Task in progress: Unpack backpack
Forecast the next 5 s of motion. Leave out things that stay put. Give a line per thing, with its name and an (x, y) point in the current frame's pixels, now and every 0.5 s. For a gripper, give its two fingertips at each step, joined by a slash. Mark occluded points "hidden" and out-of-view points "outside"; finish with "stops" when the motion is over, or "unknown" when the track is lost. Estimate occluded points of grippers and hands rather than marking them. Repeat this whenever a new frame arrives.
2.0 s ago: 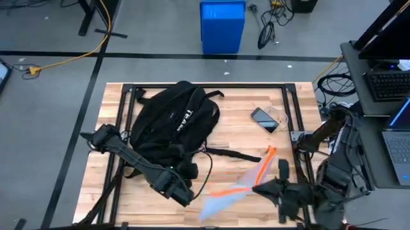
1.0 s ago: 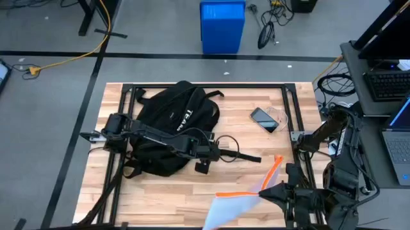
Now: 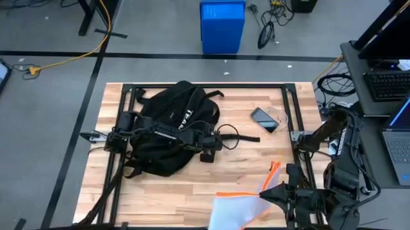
translucent pouch with orange zipper: (242, 203) (244, 191) (240, 190) (235, 190) (228, 188) (212, 183) (206, 182) stops
left gripper: (212, 135)/(212, 144) (211, 125)/(213, 134) (205, 129)/(208, 137) (199, 133)/(204, 140) (194, 138)/(200, 145) (193, 145)/(199, 152) (186, 147)/(193, 154) (171, 154)/(177, 160) (166, 158)/(172, 163) (169, 158)/(175, 163) (173, 155)/(178, 160)
right gripper: (259, 194)/(259, 196) (258, 192)/(258, 194) (253, 188)/(253, 191) (249, 185)/(249, 188) (243, 180)/(243, 183) (236, 171)/(236, 174) (234, 169)/(235, 174) (229, 159)/(230, 170) stops

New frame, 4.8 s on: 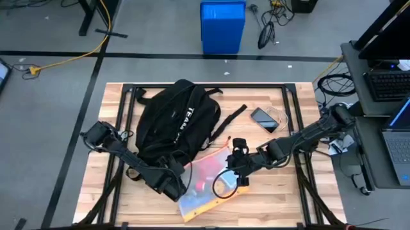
translucent pouch with orange zipper: (207, 182) (203, 177) (201, 173) (201, 173) (201, 172) (201, 171) (201, 171) (198, 167) (197, 166) stops
left gripper: (174, 157)/(180, 162) (171, 152)/(176, 157) (164, 159)/(171, 164) (165, 160)/(172, 165) (168, 159)/(176, 166) (171, 159)/(180, 167) (174, 158)/(184, 168) (179, 156)/(191, 168) (179, 153)/(192, 160) (179, 148)/(195, 156) (181, 148)/(198, 156)
right gripper: (227, 159)/(229, 170) (227, 158)/(229, 169) (226, 158)/(228, 168) (220, 148)/(222, 157) (220, 150)/(222, 157) (221, 152)/(222, 158) (221, 155)/(222, 159) (224, 158)/(225, 160) (226, 157)/(227, 160) stops

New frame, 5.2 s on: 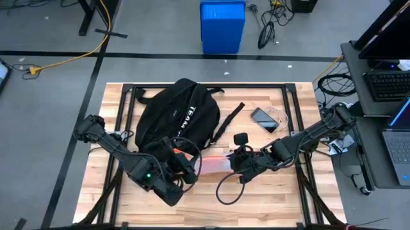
translucent pouch with orange zipper: (196, 164) (196, 163) (196, 163) (195, 163) (195, 164) (195, 166) (199, 170) (199, 174) stops
left gripper: (181, 148)/(199, 155) (199, 155)/(214, 162) (212, 152)/(221, 163) (216, 152)/(222, 169) (216, 156)/(221, 169) (216, 162)/(219, 167) (212, 171)/(214, 174) (213, 180)/(216, 182) stops
right gripper: (227, 156)/(227, 158) (226, 156)/(226, 158) (225, 156)/(226, 158) (225, 156)/(225, 158) (224, 157)/(226, 163) (222, 160)/(228, 172) (233, 176)/(232, 184) (237, 167)/(239, 177) (238, 176)/(239, 184) (238, 175)/(239, 183) (237, 173)/(237, 181)

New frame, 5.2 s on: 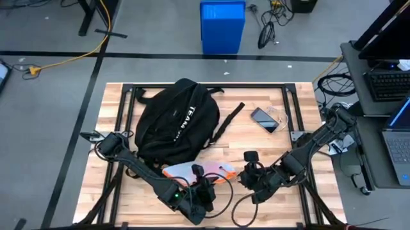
left gripper: (214, 179)/(216, 181) (214, 180)/(215, 182) (213, 180)/(215, 183) (213, 180)/(215, 183) (213, 180)/(215, 183) (213, 180)/(215, 183) (214, 179)/(217, 185) (213, 181)/(220, 188) (225, 170)/(226, 178) (226, 169)/(226, 177) (226, 171)/(226, 174)

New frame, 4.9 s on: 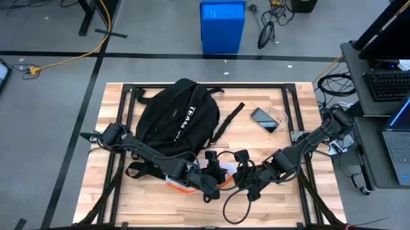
left gripper: (227, 170)/(227, 173) (224, 176)/(224, 179) (224, 185)/(224, 188) (224, 190)/(224, 193) (220, 189)/(220, 192) (212, 189)/(212, 191) (202, 188)/(202, 190) (194, 185)/(195, 187) (188, 191)/(188, 194) (181, 195)/(182, 197) (174, 196)/(175, 199)
right gripper: (233, 175)/(234, 178) (233, 175)/(234, 178) (232, 174)/(233, 177) (232, 173)/(233, 176) (232, 172)/(233, 175) (232, 172)/(234, 175) (233, 171)/(234, 174) (234, 169)/(236, 172) (236, 167)/(237, 170) stops

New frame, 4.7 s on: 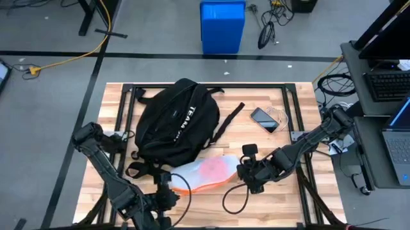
left gripper: (179, 196)/(179, 199) (171, 196)/(172, 199) (167, 195)/(168, 197) (165, 196)/(166, 199) (168, 192)/(170, 196) (178, 177)/(184, 186) (195, 174)/(201, 186) (212, 179)/(215, 192) (213, 175)/(216, 184) (211, 169)/(214, 175) (211, 165)/(213, 169)
right gripper: (237, 167)/(238, 169) (237, 166)/(238, 169) (237, 166)/(238, 169) (237, 166)/(238, 169) (237, 166)/(238, 169) (237, 166)/(238, 169) (237, 166)/(238, 169) (236, 167)/(237, 169) (236, 168)/(237, 171) (237, 171)/(238, 174) (239, 174)/(241, 179)

